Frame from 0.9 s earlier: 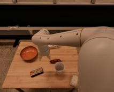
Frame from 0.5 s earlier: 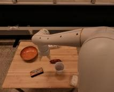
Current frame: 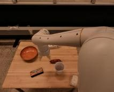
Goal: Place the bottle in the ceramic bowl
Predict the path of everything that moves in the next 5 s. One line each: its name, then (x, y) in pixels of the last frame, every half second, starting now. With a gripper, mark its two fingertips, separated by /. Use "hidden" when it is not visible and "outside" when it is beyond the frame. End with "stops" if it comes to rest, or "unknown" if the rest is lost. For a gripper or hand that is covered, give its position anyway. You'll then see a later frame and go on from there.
robot's right gripper: (40, 60)/(51, 59) (40, 60)/(51, 59) (40, 60)/(51, 59) (41, 59)/(52, 58) (45, 51)/(55, 49) (46, 47)/(54, 44) (48, 46)/(54, 42) (49, 45)/(55, 40) (49, 45)/(55, 40) (49, 48)/(54, 43) (49, 49)/(53, 44)

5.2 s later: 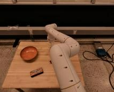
small white bottle: (55, 46) (55, 47) hidden hidden hidden hidden hidden hidden hidden (29, 51) (29, 51)
robot's right gripper: (49, 49)/(53, 43) (48, 49)/(53, 44) (49, 50)/(54, 45) (50, 50)/(53, 47) (48, 50)/(48, 49) (40, 48)/(41, 47) (34, 47)/(35, 47) (28, 50)/(32, 45) (22, 51)/(30, 44) (22, 52)/(30, 45) (26, 50)/(34, 43)

